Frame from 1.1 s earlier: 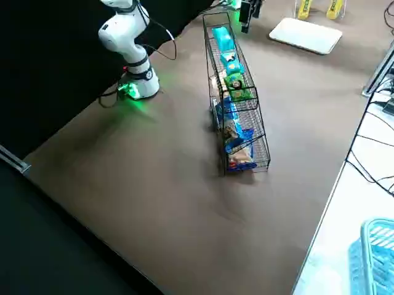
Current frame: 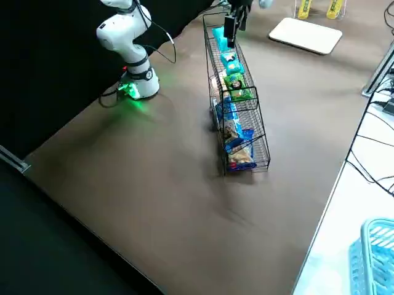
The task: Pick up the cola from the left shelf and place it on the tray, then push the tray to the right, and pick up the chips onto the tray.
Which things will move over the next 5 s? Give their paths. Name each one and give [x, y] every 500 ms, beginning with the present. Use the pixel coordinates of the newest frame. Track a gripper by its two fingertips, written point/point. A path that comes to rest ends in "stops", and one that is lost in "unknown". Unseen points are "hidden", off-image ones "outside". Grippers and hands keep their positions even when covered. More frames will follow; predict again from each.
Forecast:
teal chips bag: [232, 63] [232, 63] [232, 63] [232, 63] [232, 63] [232, 63] [232, 63] [233, 64] [234, 63] [238, 57] [241, 52]
red cola bottle: hidden hidden hidden hidden hidden hidden hidden hidden [321, 13] [319, 16] [317, 20]
left gripper: [231, 47]/[242, 30] [227, 56]/[238, 40] [222, 64]/[234, 50] [223, 67]/[234, 53] [224, 68]/[235, 56] [226, 70]/[235, 58] [227, 69]/[234, 59] [227, 68]/[233, 61] [229, 64]/[233, 60] [231, 58]/[235, 53] [234, 52]/[238, 47]

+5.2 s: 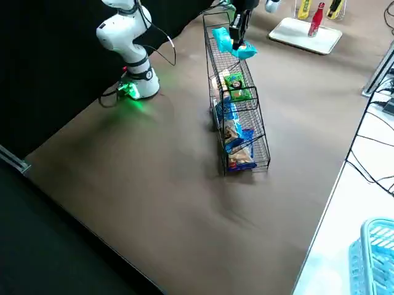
teal chips bag: [243, 50] [249, 40] [256, 29] [260, 23] [264, 21] [268, 30] [269, 42] [267, 58] [266, 68] [266, 71] [265, 73]
red cola bottle: [316, 21] [316, 21] [316, 21] [317, 22] [312, 26] [291, 40] [278, 49] [275, 52] stops
white rectangular tray: [305, 36] [305, 36] [305, 36] [306, 37] [301, 42] [282, 56] [269, 65] [266, 67] stops
left gripper: [235, 49]/[239, 45] [243, 40]/[247, 35] [251, 30]/[255, 26] [256, 24]/[260, 19] [260, 22]/[265, 17] [265, 31]/[269, 27] [267, 43]/[271, 39] [265, 59]/[269, 55] [264, 70]/[269, 66] [265, 73]/[269, 69] [266, 65]/[271, 60]
right gripper: [328, 15]/[331, 17] [324, 19]/[327, 20] [319, 22]/[322, 24] [317, 23]/[320, 24] [311, 26]/[314, 28] [293, 38]/[296, 39] [283, 44]/[286, 45] [287, 42]/[291, 43] [290, 41]/[294, 42] outside outside

